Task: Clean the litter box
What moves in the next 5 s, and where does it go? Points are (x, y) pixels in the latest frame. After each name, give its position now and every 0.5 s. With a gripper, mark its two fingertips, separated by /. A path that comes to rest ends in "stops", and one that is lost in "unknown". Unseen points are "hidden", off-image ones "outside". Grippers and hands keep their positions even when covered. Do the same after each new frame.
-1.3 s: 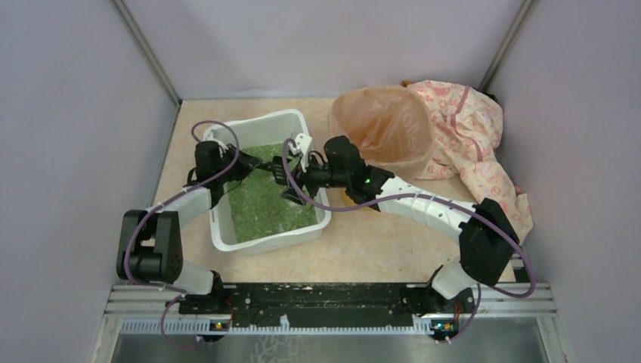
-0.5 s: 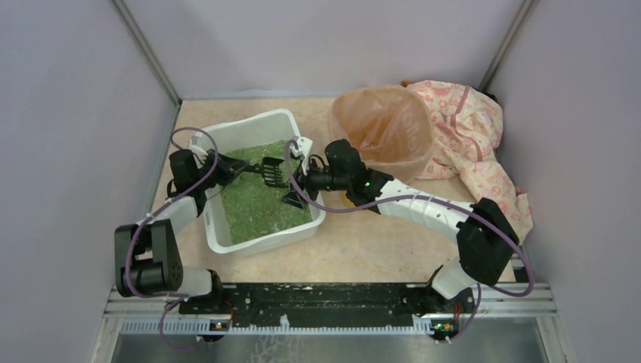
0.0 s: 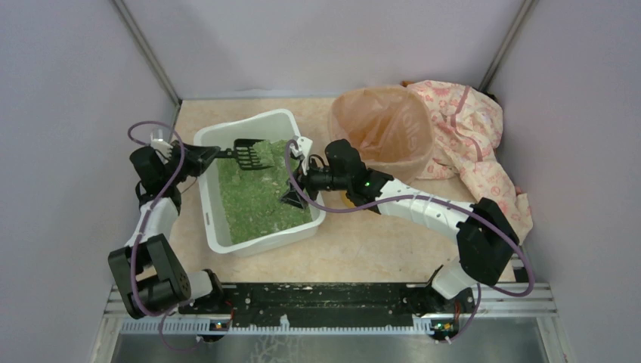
black slotted litter scoop: (243, 154) (244, 161) (244, 167) (245, 173) (243, 167) (230, 131) (262, 122) (299, 81) (339, 94) (364, 105) (341, 83)
green litter clump: (262, 154) (260, 162) (258, 170) (256, 177) (255, 173) (246, 138) (276, 131) (315, 92) (350, 111) hidden hidden
robot's left gripper: (219, 149)/(219, 147) (214, 159)/(214, 157) (215, 168)/(215, 166) (217, 176)/(217, 174) (211, 170)/(211, 168) (196, 131)/(195, 129) (231, 121)/(231, 119) (267, 72)/(266, 70) (322, 69)/(324, 69) (355, 100)/(357, 103) (334, 82)/(336, 84)
robot's right gripper: (279, 199)/(286, 183) (277, 201)/(283, 185) (275, 210)/(280, 194) (277, 220)/(282, 203) (278, 223)/(281, 205) (300, 263)/(300, 243) (309, 268)/(309, 248) (316, 272)/(316, 252) stops

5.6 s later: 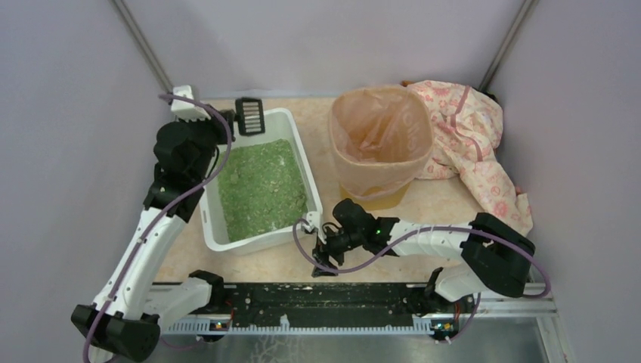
black slotted litter scoop: (247, 116) (241, 162) (229, 167) (224, 170) (234, 165) (240, 160) (242, 162) (256, 168) (261, 162) (267, 165) (246, 165)
green litter clump: (235, 176) hidden hidden (234, 176) (243, 174) (253, 170) (258, 168) (271, 167) (276, 161) (281, 162) (260, 160)
robot's left gripper: (228, 110)/(231, 109) (227, 151)/(231, 150) (216, 149)/(219, 148) (211, 151)/(214, 150) (230, 149)/(233, 148) (214, 137)/(216, 135) (221, 153)/(224, 152) (237, 160)/(238, 158) (241, 154)/(242, 152) (244, 159)/(245, 157) (215, 165)/(215, 163)

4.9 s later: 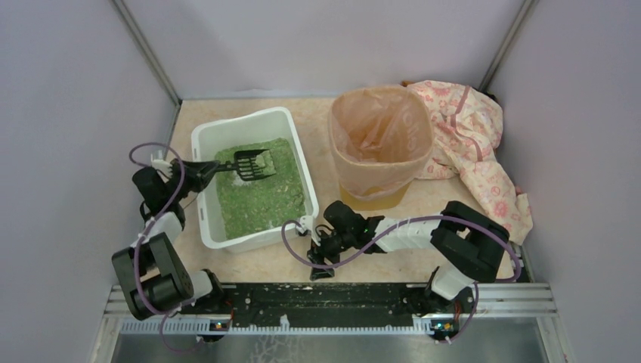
black slotted litter scoop: (246, 165) (243, 165) (243, 163) (243, 165) (236, 151) (247, 119) (296, 94) (335, 92) (351, 106) (361, 115) (365, 122)
green litter clump: (261, 160) (254, 160) (247, 159) (248, 167) (244, 156) (256, 125) (304, 102) (341, 105) (354, 119) (362, 129) hidden
robot's left gripper: (218, 163)/(218, 161) (217, 167)/(216, 165) (212, 165)/(211, 163) (204, 166)/(203, 164) (209, 167)/(208, 165) (209, 115)/(208, 113) (269, 82)/(268, 80) (305, 79)/(307, 78) (331, 91)/(333, 92) (341, 103)/(343, 105) (351, 121)/(352, 125)
robot's right gripper: (310, 278)/(311, 262) (308, 277)/(309, 262) (307, 278)/(308, 262) (310, 278)/(311, 262) (312, 281)/(313, 265) (309, 283)/(310, 267) (314, 283)/(316, 266) (317, 277)/(319, 260) (316, 263)/(317, 242) (323, 215)/(328, 184) (364, 146)/(394, 121)

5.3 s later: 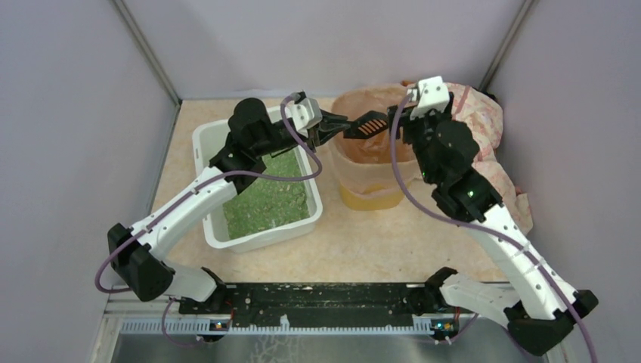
black slotted litter scoop: (364, 125) (352, 128) (352, 127) (350, 129) (350, 130) (347, 130) (335, 126) (294, 120) (253, 114) (237, 124) (243, 148)
yellow bin with plastic liner: (380, 144) (379, 146) (379, 146) (376, 145) (375, 144) (371, 145) (360, 146) (357, 147) (355, 147) (348, 147) (337, 147)
robot's left gripper: (348, 120)/(350, 124) (332, 125)/(334, 129) (329, 125)/(330, 129) (331, 123)/(333, 127) (332, 126)/(334, 130) (329, 126)/(331, 129) (323, 121)/(325, 125) (306, 98)/(310, 101) (232, 82)/(234, 82) (195, 124)/(196, 123) (214, 141)/(217, 140)
robot's right gripper: (394, 107)/(425, 99) (406, 108)/(434, 104) (401, 121)/(425, 117) (404, 114)/(429, 111) (406, 119)/(431, 117) (399, 127)/(418, 125) (383, 121)/(400, 119) (386, 121)/(405, 119) (403, 120)/(425, 118) (395, 136)/(416, 134) (366, 142)/(386, 136)

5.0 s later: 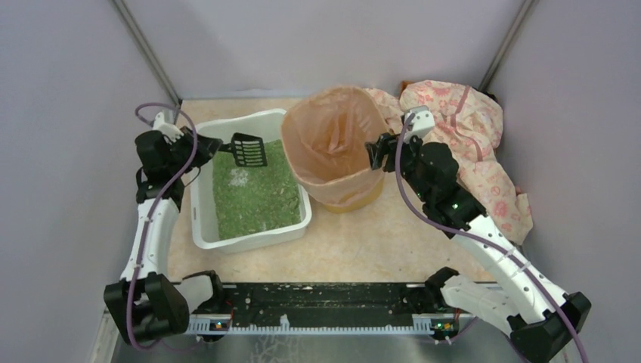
black slotted litter scoop: (243, 149) (246, 147) (249, 144) (254, 150) (267, 149) (274, 158) (276, 159) (267, 161) (255, 160) (244, 160) (235, 167)
yellow bin with plastic liner: (337, 147) (346, 149) (355, 150) stops
robot's left gripper: (218, 142)/(220, 140) (219, 142)/(221, 140) (230, 131)/(232, 130) (236, 140)/(238, 138) (256, 131)/(258, 130) (258, 148)/(259, 146) (259, 149)/(259, 147) (243, 153)/(243, 151) (229, 155)/(229, 153) (219, 158)/(219, 156) (203, 167)/(203, 166)
robot's right gripper: (367, 142)/(387, 137) (397, 141)/(419, 139) (435, 138)/(458, 142) (426, 140)/(448, 143) (420, 143)/(442, 144) (418, 145)/(439, 146) (418, 145)/(438, 147) (417, 146)/(438, 147) stops

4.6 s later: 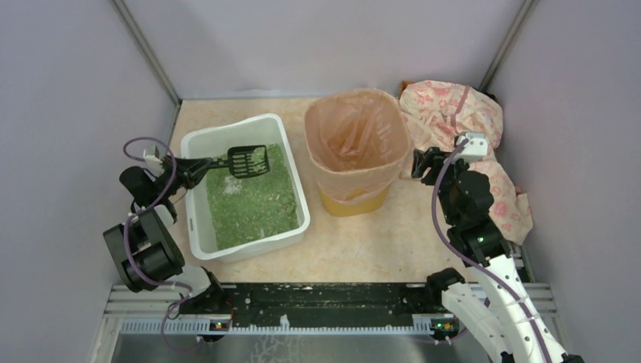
black slotted litter scoop: (240, 161) (232, 168) (239, 172) (256, 140) (273, 107) (309, 84) (338, 98) (318, 94) (235, 83) (238, 136) (249, 158)
robot's left gripper: (212, 160)/(212, 158) (204, 169)/(204, 167) (209, 171)/(208, 169) (196, 152)/(195, 150) (209, 103)/(208, 101) (275, 71)/(276, 69) (319, 89)/(321, 90) (317, 92)/(320, 95) (201, 64)/(205, 64) (228, 141)/(231, 141) (239, 147)/(242, 146)
robot's right gripper: (417, 149)/(437, 150) (416, 151)/(436, 152) (415, 152)/(435, 153) (413, 154)/(433, 154) (413, 155)/(433, 156) (416, 156)/(436, 157) (420, 157)/(439, 158) (416, 159)/(435, 159) (414, 158)/(433, 159) (412, 158)/(431, 158) (409, 161)/(427, 161)

